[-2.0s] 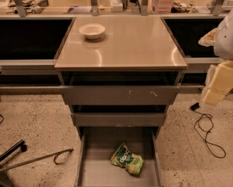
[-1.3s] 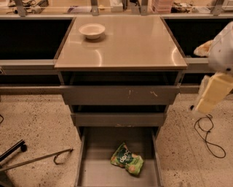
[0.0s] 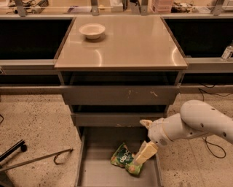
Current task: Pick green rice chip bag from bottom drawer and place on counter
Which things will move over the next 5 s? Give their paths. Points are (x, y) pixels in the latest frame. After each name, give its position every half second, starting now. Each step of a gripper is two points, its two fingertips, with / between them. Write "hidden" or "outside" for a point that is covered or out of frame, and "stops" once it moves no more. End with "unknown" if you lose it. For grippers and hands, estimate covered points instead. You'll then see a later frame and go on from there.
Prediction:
robot gripper: (140, 122)/(135, 163) (139, 124)/(133, 166) (141, 133)/(131, 171) (146, 132)/(132, 162) (148, 133)/(132, 158) (148, 137)/(131, 160) (146, 144)/(130, 165) (146, 147)/(129, 168) (143, 145)/(128, 163) (143, 144)/(128, 163) (141, 148)/(126, 167)

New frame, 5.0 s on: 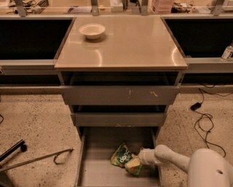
green rice chip bag: (127, 160) (126, 160) (126, 160) (129, 156) (130, 149) (130, 141) (131, 136) (130, 135) (129, 130) (128, 127) (125, 117)
robot gripper: (141, 148)/(126, 167) (134, 153)/(125, 168) (130, 158)/(125, 167) (132, 154)/(128, 161) (133, 145)/(129, 153) (134, 137)/(130, 144) (135, 132)/(131, 139) (134, 131)/(130, 139) (133, 126)/(129, 135) (133, 122)/(129, 132) (131, 112)/(127, 123)

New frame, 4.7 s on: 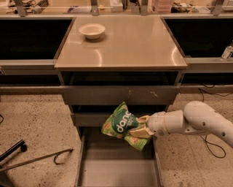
green rice chip bag: (127, 126) (124, 113) (120, 98) (117, 81) (113, 65) (117, 58) (121, 48) (126, 35) (132, 19) (134, 31) (136, 42)
robot gripper: (133, 122)/(129, 132) (130, 107)/(126, 118) (127, 90)/(123, 103) (123, 72)/(120, 87) (119, 55)/(118, 70) (121, 47)/(120, 62) (123, 37)/(123, 52) (127, 26)/(127, 39) (133, 12)/(131, 24) (135, 24)/(134, 35) (138, 36)/(136, 46)

